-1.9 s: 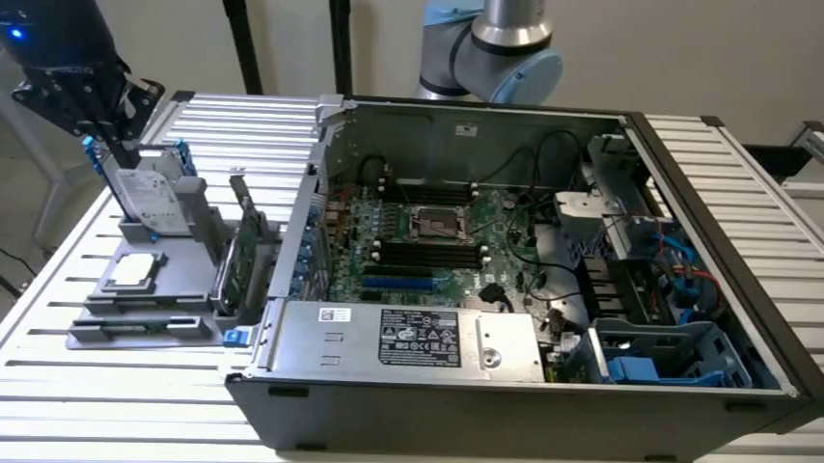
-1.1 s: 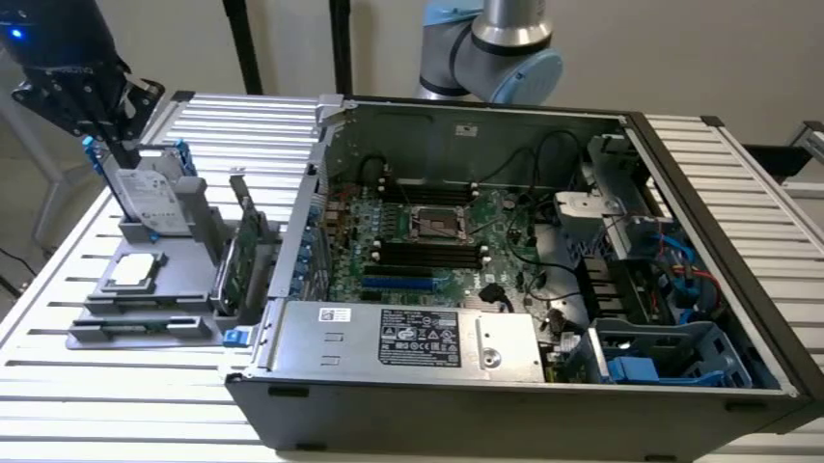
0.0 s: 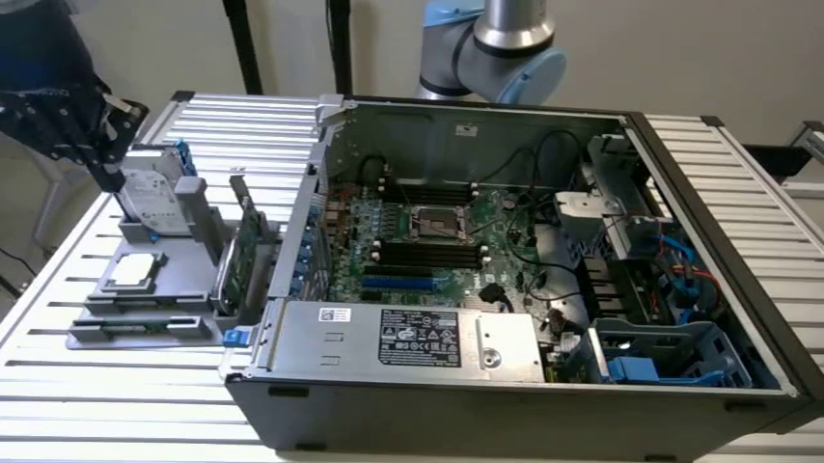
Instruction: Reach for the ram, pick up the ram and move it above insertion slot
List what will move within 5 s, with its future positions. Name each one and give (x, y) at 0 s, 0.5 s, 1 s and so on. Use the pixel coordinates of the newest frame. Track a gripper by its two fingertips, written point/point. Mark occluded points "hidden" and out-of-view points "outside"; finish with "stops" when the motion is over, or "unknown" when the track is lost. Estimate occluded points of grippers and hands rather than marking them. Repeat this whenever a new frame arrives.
gripper: (121, 187)/(120, 187) (112, 198)/(111, 198) (103, 208)/(102, 208) (95, 216)/(94, 216) (90, 223)/(89, 223) stops

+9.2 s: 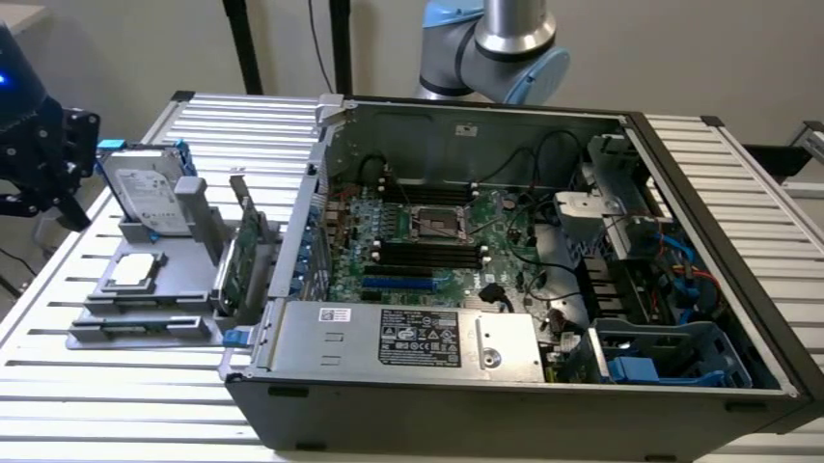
gripper: (84, 227)/(84, 228) (87, 229)/(87, 229) (90, 231)/(90, 231) (93, 233)/(92, 233) (95, 236)/(95, 236) (96, 237)/(96, 238) (100, 233)/(94, 244) (106, 229)/(93, 255) (111, 235)/(97, 262) (115, 242)/(102, 268) (119, 249)/(106, 276)

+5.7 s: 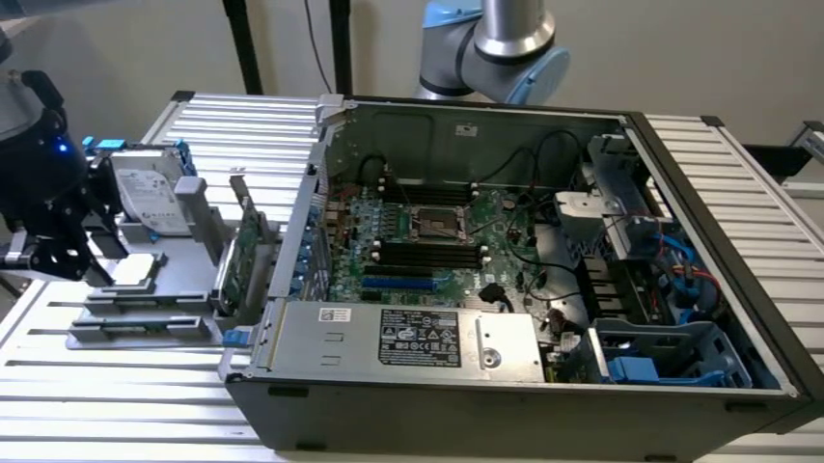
gripper: (121, 263)/(108, 290) (123, 273)/(111, 301) (127, 280)/(115, 307) (130, 285)/(119, 313) (132, 291)/(123, 318) (135, 296)/(126, 323) (138, 301)/(129, 328) (141, 305)/(133, 332) (144, 310)/(136, 337) (146, 314)/(139, 341) (148, 316)/(141, 342)

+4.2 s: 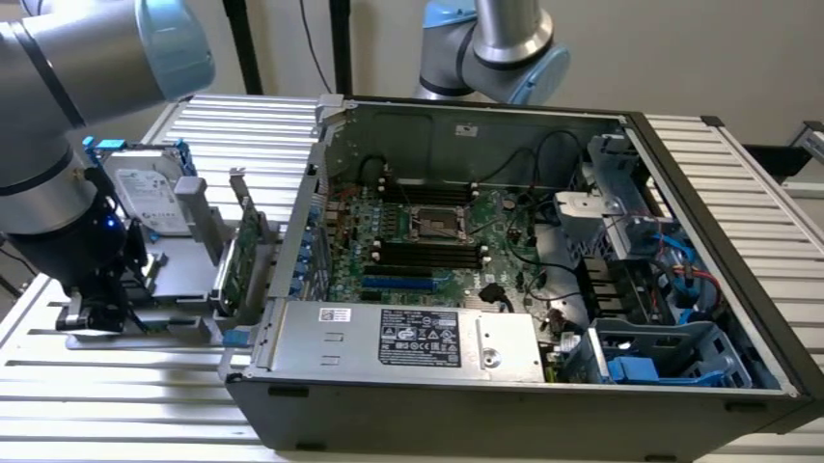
green RAM stick: (136, 327) (136, 327) (136, 327) (136, 326) (136, 326) (136, 326) (136, 324) (135, 318) (134, 312) (127, 304) (116, 295)
gripper: (145, 312)/(137, 338) (147, 315)/(140, 342) (147, 320)/(142, 340) (145, 329)/(144, 332) (144, 330)/(144, 331) (144, 329)/(143, 331) (144, 328)/(143, 330) (142, 325)/(141, 327) (138, 319)/(137, 320) (131, 307)/(130, 309) (123, 294)/(122, 296)

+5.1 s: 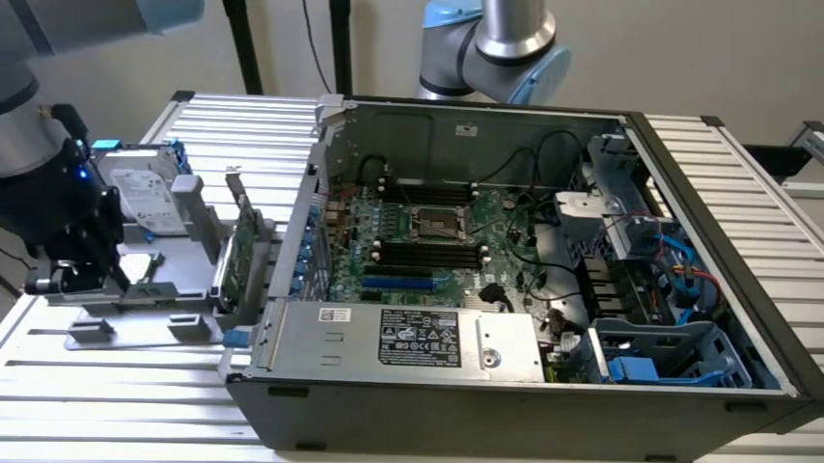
green RAM stick: (113, 293) (106, 279) (102, 265) (100, 251) (100, 235) (102, 221) (116, 213) (132, 208) (150, 203) (169, 198) (185, 195)
gripper: (121, 292)/(121, 294) (118, 278)/(118, 280) (121, 263)/(121, 265) (125, 247)/(124, 249) (128, 229)/(127, 231) (135, 213)/(135, 215) (152, 206)/(151, 208) (169, 201)/(168, 202) (186, 197)/(186, 198) (203, 193)/(203, 194) (219, 189)/(219, 191)

